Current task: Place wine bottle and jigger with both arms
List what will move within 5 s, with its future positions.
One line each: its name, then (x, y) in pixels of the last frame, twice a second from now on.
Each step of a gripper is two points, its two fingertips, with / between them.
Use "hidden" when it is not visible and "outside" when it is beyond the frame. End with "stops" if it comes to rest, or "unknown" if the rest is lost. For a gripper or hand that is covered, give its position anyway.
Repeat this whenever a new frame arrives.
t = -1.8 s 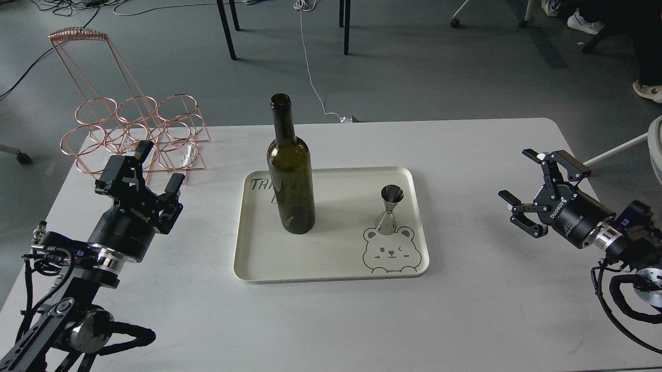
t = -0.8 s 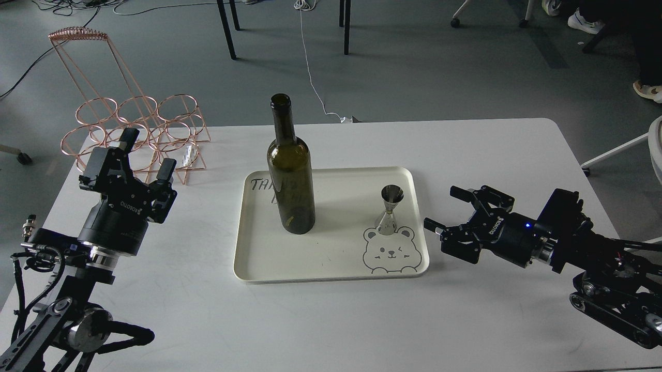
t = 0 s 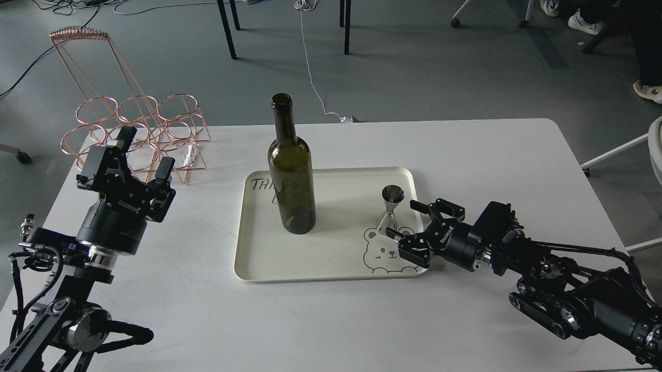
steel jigger: (390, 210) (390, 210) (394, 205) (441, 179) (498, 174) (519, 189) (516, 193) stops
robot's left gripper: (129, 128)/(167, 156) (129, 128)/(168, 156) (130, 128)/(168, 156) (130, 127)/(168, 155) (133, 128)/(170, 156) (133, 128)/(171, 156) (135, 129)/(172, 157) (134, 129)/(172, 157) (135, 128)/(173, 156) (133, 126)/(171, 154) (134, 116)/(167, 145)
robot's right gripper: (387, 230)/(408, 207) (371, 215)/(384, 201) (377, 204)/(379, 202) (411, 160)/(414, 158) (493, 161)/(497, 161) (507, 177)/(512, 176) (501, 183)/(509, 182) (490, 190)/(519, 183) (519, 208)/(553, 198) (508, 178)/(532, 177) (493, 34)/(470, 79)

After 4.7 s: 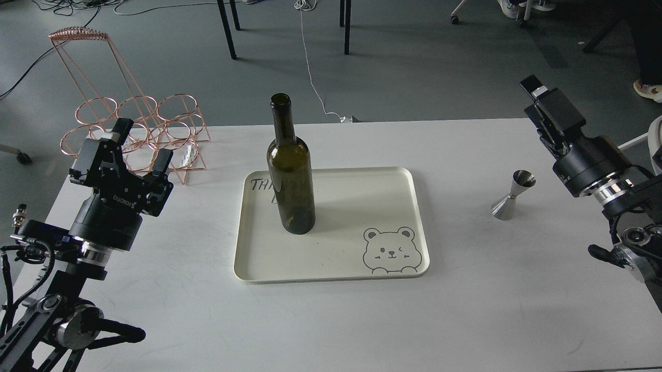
dark green wine bottle: (291, 172) (291, 172) (291, 172) (291, 172) (291, 172) (291, 172) (292, 172) (295, 174) (226, 88) (145, 43) (142, 60)
robot's left gripper: (126, 120)/(166, 149) (165, 123)/(180, 146) (220, 139)/(191, 119) (267, 131)/(237, 102) (288, 136)/(259, 107) (307, 136)/(279, 108) (314, 130)/(296, 112) (311, 123)/(304, 117) (301, 61)/(294, 54) outside outside
robot's right gripper: (526, 81)/(528, 107) (469, 79)/(445, 120) (457, 128)/(435, 166) (461, 127)/(437, 166) (464, 128)/(440, 166) (466, 129)/(442, 167) (467, 130)/(443, 168) stops

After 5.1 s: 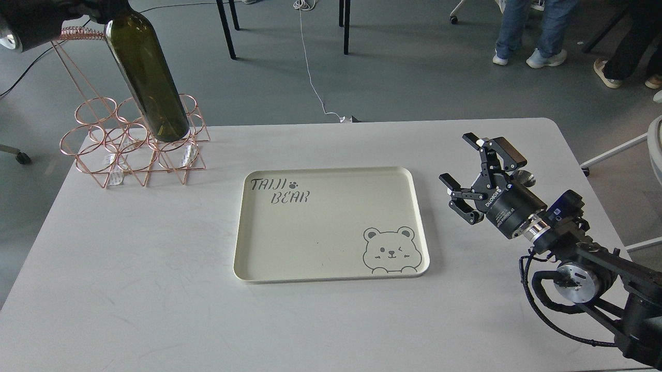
dark green wine bottle: (142, 64) (144, 69) (145, 72) (147, 73) (146, 73) (145, 77) (146, 83) (152, 93) (160, 105) (165, 116) (165, 119)
robot's left gripper: outside outside outside outside outside (132, 0)/outside (133, 1)/outside (148, 21)/(142, 19) (161, 46)/(150, 43) (169, 60)/(152, 55) (168, 62)/(152, 57)

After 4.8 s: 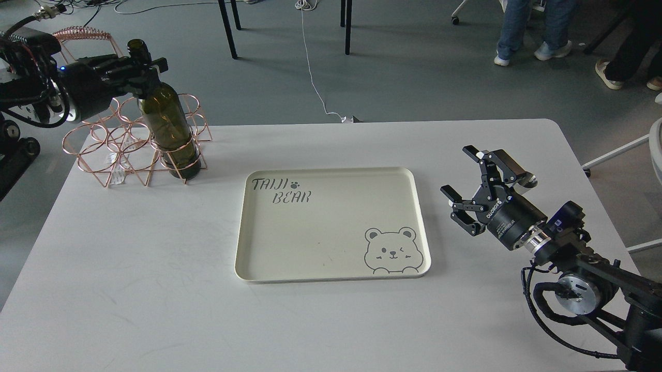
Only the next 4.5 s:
robot's left gripper: (173, 66)/(142, 57) (169, 64)/(149, 59) (171, 63)/(142, 55) (173, 65)/(143, 57) (167, 60)/(150, 56) (153, 55)/(153, 55) (168, 63)/(129, 52) (149, 20)/(107, 7) outside (180, 34)/(213, 74)
robot's right gripper: (467, 147)/(445, 183) (467, 147)/(445, 184) (467, 147)/(445, 184) (467, 151)/(445, 187) (466, 152)/(445, 188) (466, 152)/(445, 188) (466, 151)/(445, 188) (466, 151)/(445, 187) (469, 129)/(442, 165) (469, 135)/(440, 170)

